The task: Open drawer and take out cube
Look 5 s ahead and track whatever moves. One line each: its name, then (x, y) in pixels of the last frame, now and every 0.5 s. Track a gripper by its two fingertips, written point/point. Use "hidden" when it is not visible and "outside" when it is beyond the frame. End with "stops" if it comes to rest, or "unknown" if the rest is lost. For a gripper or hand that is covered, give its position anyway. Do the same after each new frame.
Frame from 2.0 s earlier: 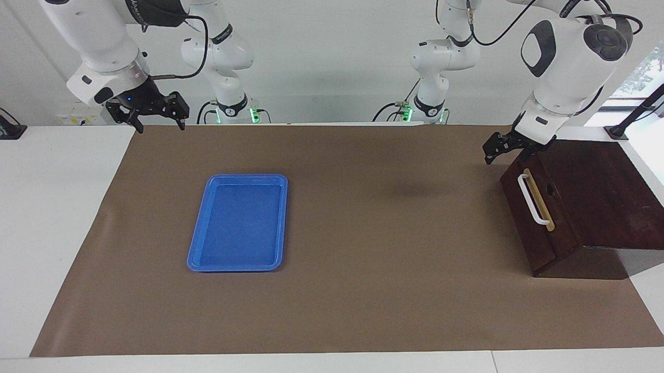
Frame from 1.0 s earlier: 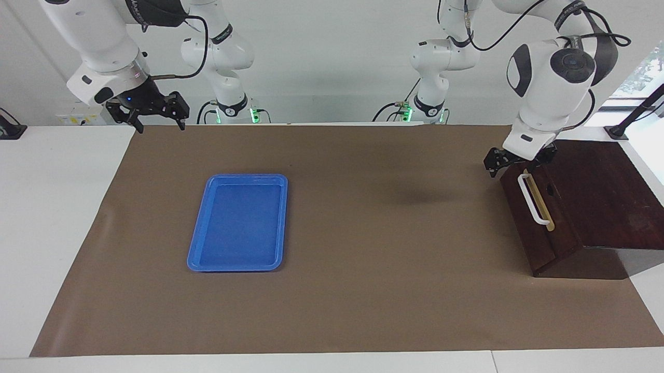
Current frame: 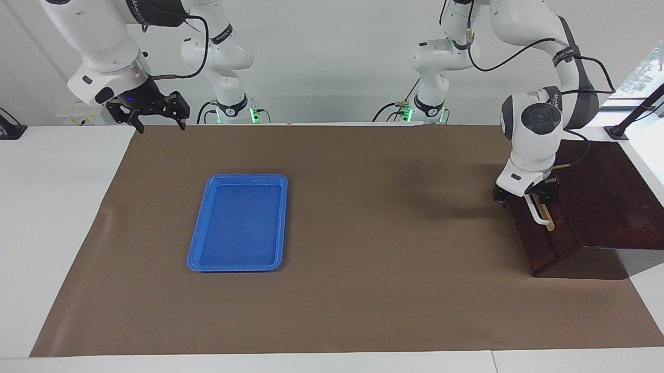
wooden drawer with white handle: (572, 203) (570, 203) (563, 203) (544, 203) (533, 203) (525, 203) stops
yellow cube: hidden hidden hidden (540, 197) (528, 197) (520, 197) stops
robot's left gripper: (506, 204)/(541, 201) (500, 207)/(534, 205) (492, 209)/(525, 207) (473, 209)/(506, 209) (461, 207)/(494, 208) (453, 205)/(486, 208) (455, 202)/(488, 204) (461, 192)/(498, 192) (483, 198)/(510, 185) (509, 206)/(517, 181) (531, 202)/(525, 175)
robot's right gripper: (143, 130)/(182, 127) (143, 130)/(182, 127) (143, 130)/(181, 127) (142, 131)/(181, 128) (142, 132)/(180, 128) (141, 132)/(181, 128) (140, 132)/(179, 129) (142, 132)/(181, 130) (146, 135)/(183, 136) (183, 147)/(210, 156) (240, 156)/(256, 172)

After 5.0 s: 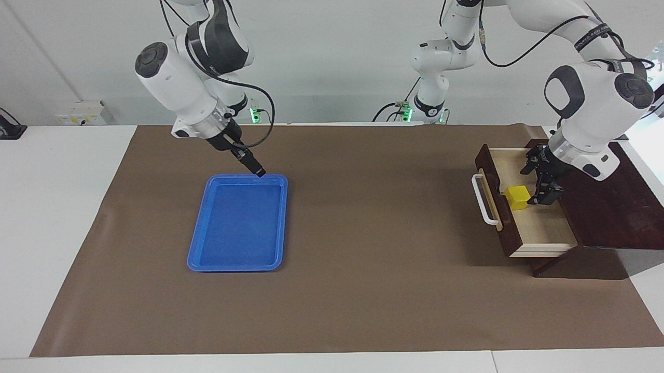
yellow cube: (519, 197) (519, 197) (519, 197) (519, 197) (519, 194) (513, 187) (454, 184) (419, 176) stops
robot's left gripper: (532, 202)/(525, 174) (531, 203)/(520, 177) (531, 205)/(519, 180) (529, 204)/(518, 183) (527, 202)/(520, 187) (537, 191)/(530, 175) (467, 195)/(462, 178) (428, 183)/(424, 166) stops
robot's right gripper: (247, 157)/(262, 174) (300, 164)/(309, 186) (311, 162)/(318, 185) (310, 162)/(318, 185) (310, 164)/(317, 187) (310, 164)/(317, 187) (313, 164)/(320, 187) (347, 175)/(354, 200) (371, 186)/(376, 214) (390, 173)/(397, 199) (392, 163)/(400, 189)

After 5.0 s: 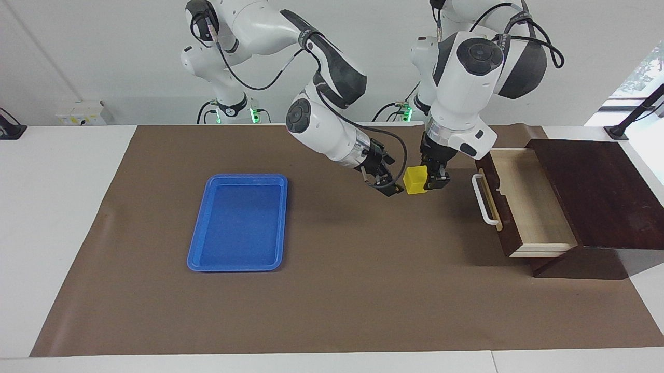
yellow cube: (417, 179) (417, 179) (417, 179) (417, 179) (416, 178) (415, 176) (415, 177) (416, 176) (391, 194) (314, 226) (244, 228)
robot's left gripper: (429, 188)/(424, 171) (429, 188)/(424, 171) (429, 188)/(424, 171) (428, 188)/(424, 171) (428, 187)/(423, 171) (426, 186)/(422, 169) (427, 186)/(423, 169) (429, 191)/(421, 162) (436, 195)/(428, 166) (452, 202)/(447, 175) (476, 203)/(474, 177)
robot's right gripper: (393, 164)/(400, 190) (394, 161)/(401, 188) (399, 164)/(405, 192) (403, 165)/(411, 192) (404, 164)/(413, 191) (408, 173)/(412, 190) (409, 174)/(413, 190) (412, 170)/(417, 186) (389, 188)/(392, 205) (304, 226)/(301, 246) (237, 224)/(235, 242)

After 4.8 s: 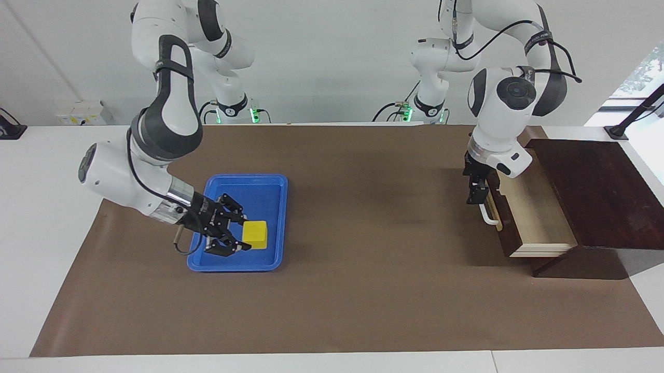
wooden drawer with white handle: (524, 203) (524, 203) (526, 202) (550, 203) (569, 203) stops
yellow cube: (254, 234) (223, 216) (224, 201) (226, 199) stops
robot's left gripper: (471, 202)/(467, 176) (482, 202)/(483, 176) (489, 202)/(491, 175) (525, 204)/(522, 177) (540, 204)/(536, 177) (544, 204)/(539, 177) (537, 203)/(531, 176) (530, 182)/(534, 158) (512, 171)/(536, 157) (506, 165)/(535, 158) (495, 156)/(526, 151)
robot's right gripper: (254, 228)/(251, 248) (222, 211)/(221, 227) (223, 198)/(222, 212) (225, 196)/(224, 210) (227, 193)/(226, 207) (227, 193)/(226, 207) (225, 189)/(223, 210) (224, 182)/(222, 206) (197, 162)/(207, 183) (150, 161)/(185, 163) (136, 135)/(175, 131)

